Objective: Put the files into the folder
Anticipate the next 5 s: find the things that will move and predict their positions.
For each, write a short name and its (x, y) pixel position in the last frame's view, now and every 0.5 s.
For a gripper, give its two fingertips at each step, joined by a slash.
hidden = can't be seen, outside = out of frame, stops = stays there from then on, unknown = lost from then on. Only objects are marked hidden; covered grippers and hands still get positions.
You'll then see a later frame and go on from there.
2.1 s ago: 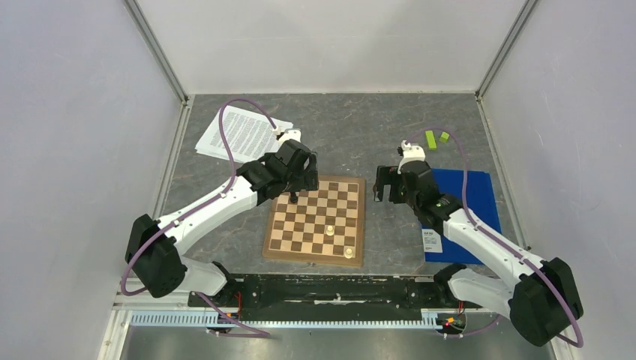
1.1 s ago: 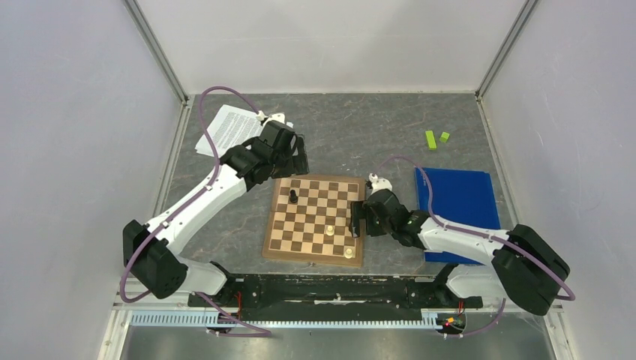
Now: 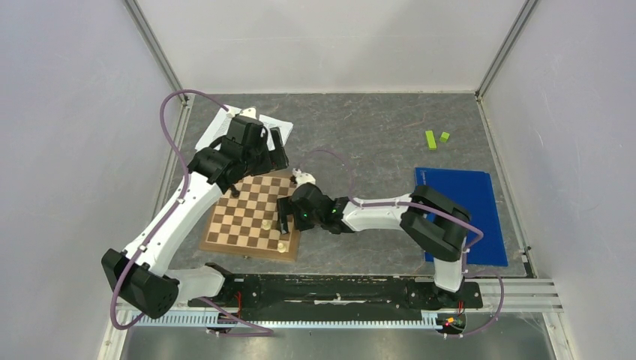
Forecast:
wooden chessboard: (253, 214) (218, 208) (198, 205) stops
blue folder: (461, 216) (461, 216) (461, 216) (461, 216) (461, 216) (461, 216) (445, 215) (395, 214) (358, 216) (357, 216) (351, 209)
black chess piece: (235, 191) hidden (176, 183) hidden (176, 183) stops
white chess piece: (266, 224) (225, 217) (205, 215) (205, 215) (205, 215) hidden hidden hidden hidden hidden hidden
white chess piece: (282, 246) (239, 238) (218, 236) stops
robot's left gripper: (258, 166)/(286, 159) (252, 165)/(280, 158) (251, 164)/(280, 158) (268, 148)/(294, 142) (287, 161)/(311, 156) (295, 168)/(319, 164) (297, 170)/(320, 166) (288, 174)/(313, 168) (279, 193)/(303, 186) (305, 217)/(325, 215) (316, 229)/(333, 228)
robot's right gripper: (277, 227)/(301, 220) (237, 221)/(261, 213) (220, 222)/(241, 212) (272, 206)/(295, 195) (392, 193)/(421, 200) (430, 207)/(456, 222) (405, 199)/(428, 211) (336, 199)/(358, 204) (330, 199)/(354, 203) (374, 207)/(398, 214) (356, 187)/(380, 190)

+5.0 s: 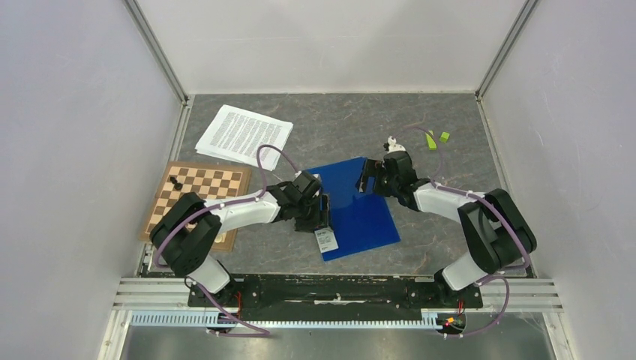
robot's left gripper: (315, 229)/(333, 227) (322, 202)/(326, 202) (314, 212)/(314, 212) (313, 211)/(313, 211) (311, 210)/(311, 210) (308, 211)/(308, 211) (308, 211)/(308, 211) (307, 212)/(307, 212) (305, 212)/(305, 212) (305, 182)/(321, 178) (321, 132)/(340, 127)
robot's right gripper: (356, 185)/(380, 188) (369, 192)/(394, 195) (372, 201)/(397, 203) (371, 205)/(396, 206) (370, 208)/(394, 209) (369, 208)/(394, 209) (368, 209)/(393, 209) (363, 211)/(387, 210) (356, 212)/(375, 210) (357, 202)/(358, 202) (348, 194)/(350, 194)

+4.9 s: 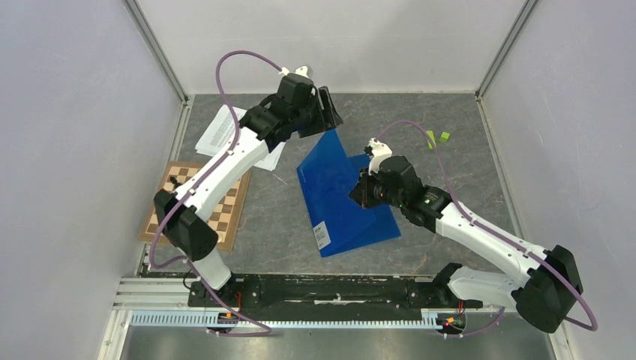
blue folder: (346, 199) (344, 201) (342, 203) (339, 211) (338, 218) (360, 207) (375, 203) (368, 213) (358, 220) (347, 220) (346, 223)
robot's left gripper: (322, 127)/(341, 121) (316, 144)/(337, 139) (319, 144)/(331, 142) (328, 146)/(328, 146) (323, 143)/(323, 143) (322, 135)/(322, 135) (315, 151)/(315, 151) (296, 177)/(296, 177) (274, 185)/(291, 178) (302, 169)/(317, 163) (325, 184)/(345, 177)
robot's right gripper: (349, 194)/(350, 194) (344, 195)/(345, 195) (340, 196)/(342, 195) (329, 193)/(356, 181) (347, 177)/(375, 168) (348, 183)/(375, 178) (349, 195)/(376, 189) (351, 216)/(377, 207) (344, 216)/(369, 206) (332, 217)/(355, 204) (333, 225)/(355, 211)

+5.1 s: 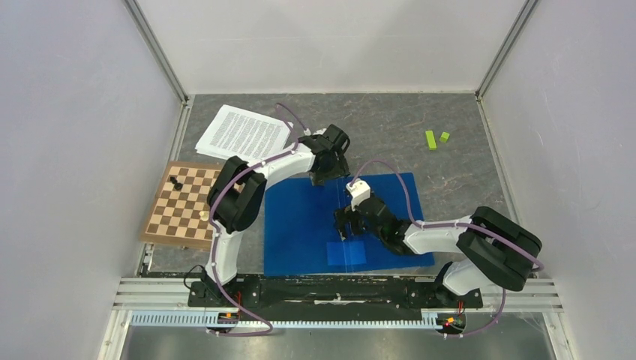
robot's left gripper: (325, 183)/(345, 176) (322, 188)/(342, 182) (317, 189)/(339, 181) (313, 192)/(335, 185) stops
robot's right gripper: (333, 225)/(355, 212) (339, 226)/(362, 212) (351, 229)/(363, 223) (346, 219)/(352, 216) (346, 220)/(352, 217) (347, 214)/(355, 211) (347, 220)/(352, 218) (348, 222)/(351, 221) (349, 221)/(350, 220) stops

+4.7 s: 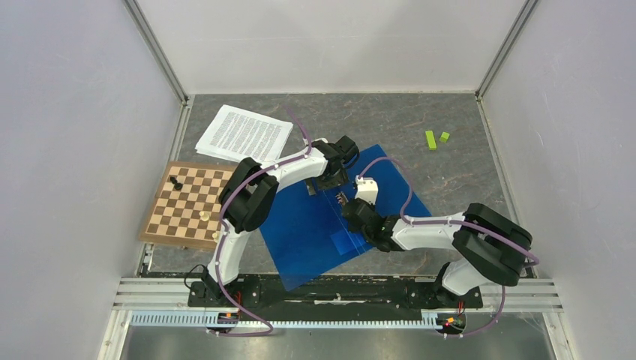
robot's right gripper: (351, 217)/(353, 217) (352, 214)/(354, 214) (352, 209)/(358, 210) (350, 216)/(353, 217) (351, 221)/(364, 218) (345, 216)/(362, 207) (346, 215)/(353, 212) (337, 219)/(344, 216) (340, 222)/(348, 219) (341, 220)/(345, 218) (339, 221)/(342, 220)

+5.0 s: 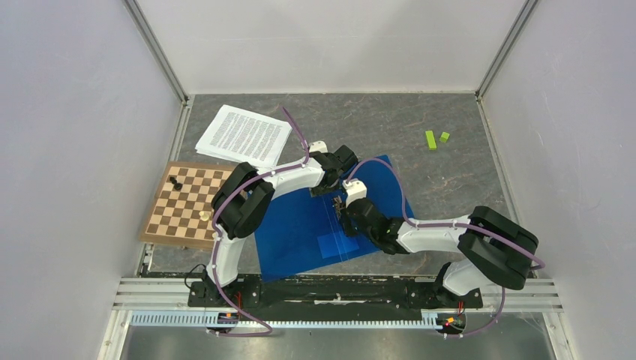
wooden chessboard: (198, 205) (198, 205) (198, 205) (198, 205) (198, 205) (197, 205) (186, 206) (182, 207) stops
blue folder: (333, 217) (333, 217) (334, 211) (340, 203) (342, 199) (339, 202) (323, 217) (317, 220) (312, 219) (313, 219) (322, 224)
black chess piece: (176, 183) (176, 183) (176, 183) (176, 183) (176, 183) (176, 183) (164, 186) stops
robot's left gripper: (315, 195)/(327, 191) (315, 195)/(325, 192) (315, 193)/(325, 189) (318, 186)/(328, 182) (326, 183)/(335, 178) (330, 195)/(340, 189) (311, 205)/(326, 196) (292, 207)/(311, 199) (283, 200)/(303, 192) (281, 199)/(302, 191) (279, 195)/(300, 186)
robot's right gripper: (339, 221)/(342, 220) (341, 221)/(342, 220) (347, 215)/(348, 215) (351, 208)/(352, 208) (350, 206)/(354, 206) (347, 211)/(350, 211) (345, 231)/(347, 229) (331, 224)/(351, 210) (319, 222)/(338, 208) (322, 217)/(345, 206) (324, 220)/(330, 217)

